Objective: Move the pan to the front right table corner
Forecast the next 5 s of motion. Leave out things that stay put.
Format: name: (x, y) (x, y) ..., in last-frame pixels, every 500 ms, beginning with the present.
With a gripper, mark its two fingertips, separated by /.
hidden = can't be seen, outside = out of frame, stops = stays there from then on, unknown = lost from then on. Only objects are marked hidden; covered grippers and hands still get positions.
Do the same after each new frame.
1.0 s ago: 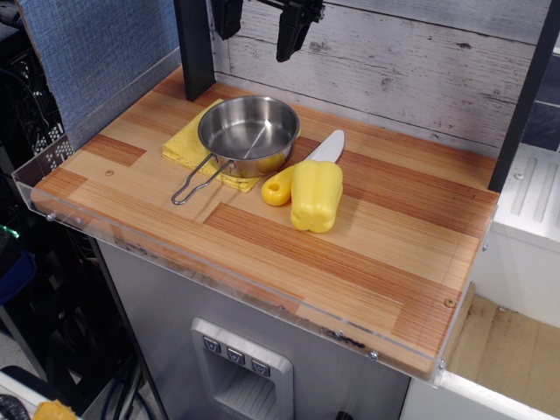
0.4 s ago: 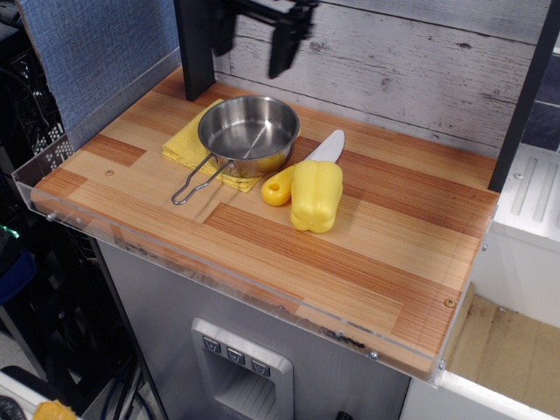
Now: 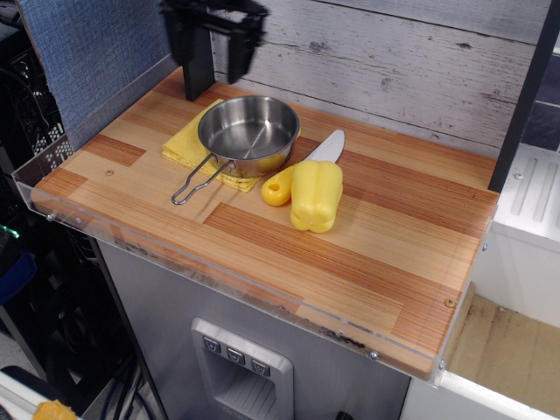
silver pan with wire handle: (247, 139) (247, 139) (247, 139) (247, 139) (247, 139) (246, 143) (229, 115) (273, 118) (316, 122) (336, 162) (364, 190)
black robot gripper: (181, 64)/(234, 83) (155, 88)/(205, 105) (169, 109)/(216, 123) (174, 125)/(215, 140) (185, 135)/(207, 142) (196, 135)/(207, 139) (178, 106)/(188, 108) (215, 105)/(227, 108) (252, 104)/(265, 108) (273, 143)/(286, 147) (302, 166)/(316, 171)

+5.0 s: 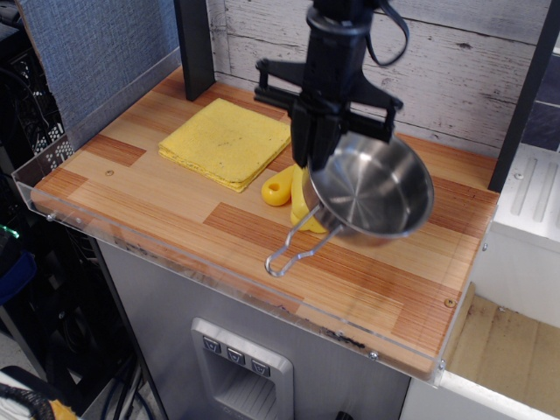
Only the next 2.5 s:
silver pan with wire handle: (364, 190) (385, 234) (399, 234) (398, 238) (394, 241) (394, 241)
black robot gripper: (302, 166)/(316, 171) (323, 216)/(338, 219) (333, 222)/(348, 227) (309, 203)/(343, 210) (268, 167)/(333, 180) (258, 106)/(320, 122)

